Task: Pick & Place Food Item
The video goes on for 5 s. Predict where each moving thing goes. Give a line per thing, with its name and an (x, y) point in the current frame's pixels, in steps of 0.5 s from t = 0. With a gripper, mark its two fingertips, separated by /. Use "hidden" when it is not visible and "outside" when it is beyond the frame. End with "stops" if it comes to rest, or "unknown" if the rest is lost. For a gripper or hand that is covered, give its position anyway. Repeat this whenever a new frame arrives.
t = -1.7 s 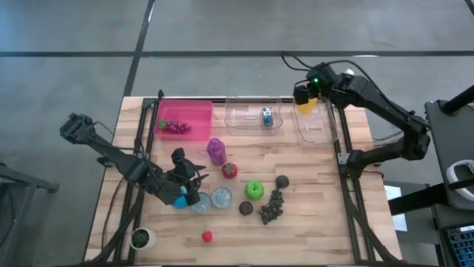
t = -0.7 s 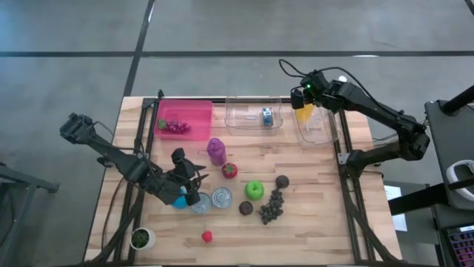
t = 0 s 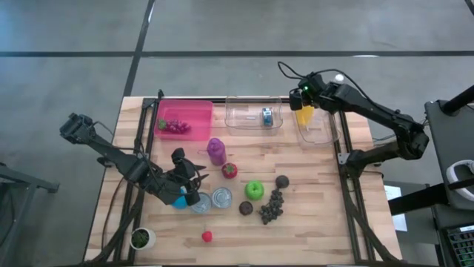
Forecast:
yellow squeeze bottle: (305, 113) (307, 117) (310, 123) (312, 131) stops
clear bottle with white cap: (327, 98) (328, 90) (326, 88) (319, 96) (317, 99) (317, 99) (318, 96) (320, 94) stops
robot's right gripper: (306, 95)/(309, 94) (304, 95)/(310, 94) (304, 92)/(312, 90) (316, 98)/(323, 97) (320, 110)/(326, 110) (320, 105)/(326, 104) (318, 90)/(324, 89) (317, 87)/(326, 86) (311, 83)/(319, 81) stops

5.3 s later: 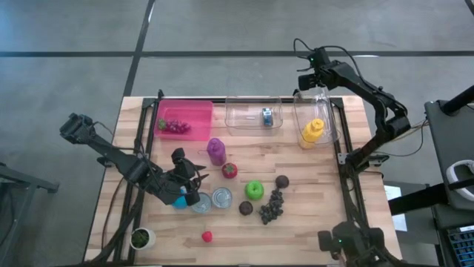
robot's right gripper: (314, 81)/(321, 80) (314, 84)/(322, 82) (314, 84)/(321, 83) (314, 84)/(322, 83) (313, 84)/(322, 83) (312, 84)/(322, 82) (314, 84)/(320, 83) (314, 84)/(320, 83) (318, 78)/(325, 78) (320, 73)/(327, 72) (318, 71)/(325, 70)

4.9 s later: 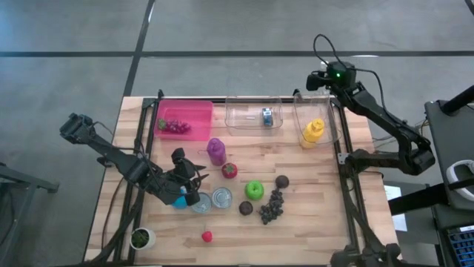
clear bottle with white cap: (324, 90) (322, 91) (322, 94) (322, 94) (323, 93) (323, 93) (323, 93) (322, 93) (318, 95) (316, 100) (316, 100)
robot's right gripper: (318, 71)/(325, 71) (316, 73)/(323, 72) (318, 76)/(324, 75) (320, 79)/(326, 77) (320, 76)/(327, 74) (321, 74)/(328, 74) (321, 75)/(329, 75) (320, 75)/(330, 75) (319, 76)/(329, 76) (318, 79)/(328, 78) (317, 84)/(327, 83)

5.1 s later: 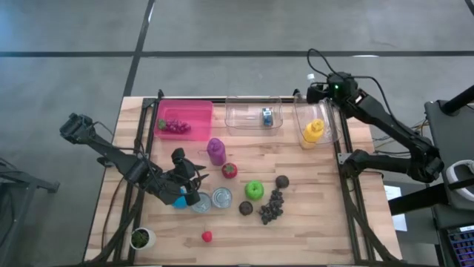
clear bottle with white cap: (316, 100) (316, 100) (316, 100) (317, 100) (318, 97) (318, 95) stops
robot's right gripper: (317, 86)/(327, 84) (317, 86)/(327, 85) (311, 92)/(320, 89) (307, 98)/(316, 94) (306, 94)/(320, 89) (304, 93)/(318, 87) (305, 90)/(317, 86) (308, 90)/(315, 87) (311, 79)/(319, 77) (315, 78)/(323, 77) (316, 80)/(324, 80)

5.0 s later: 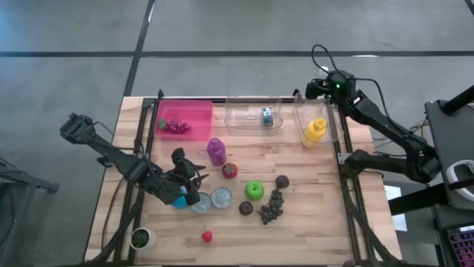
clear bottle with white cap: (322, 94) (324, 95) (327, 100) (328, 106) (327, 110) stops
robot's right gripper: (316, 80)/(324, 80) (322, 83)/(331, 82) (331, 90)/(340, 90) (334, 97)/(343, 98) (334, 103)/(343, 104) (334, 104)/(343, 105) (330, 106)/(345, 107) (330, 105)/(348, 106) (331, 105)/(350, 106) (334, 101)/(353, 102) (339, 91)/(359, 89)

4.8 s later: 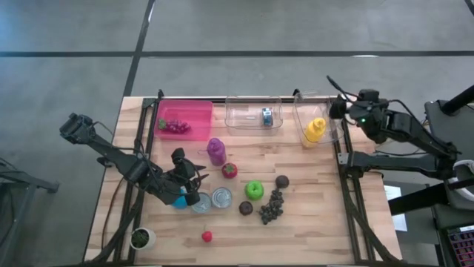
robot's left gripper: (206, 168)/(209, 174) (206, 167)/(209, 174) (206, 168)/(209, 174) (206, 167)/(209, 174) (206, 167)/(209, 174) (207, 170)/(210, 177) (205, 157)/(208, 163) (207, 150)/(210, 156) (212, 138)/(215, 143) (216, 139)/(219, 144) (216, 136)/(220, 141)
robot's right gripper: (338, 95)/(357, 94) (342, 85)/(363, 79) (332, 86)/(341, 79) (333, 83)/(341, 77) (324, 89)/(330, 82) stops

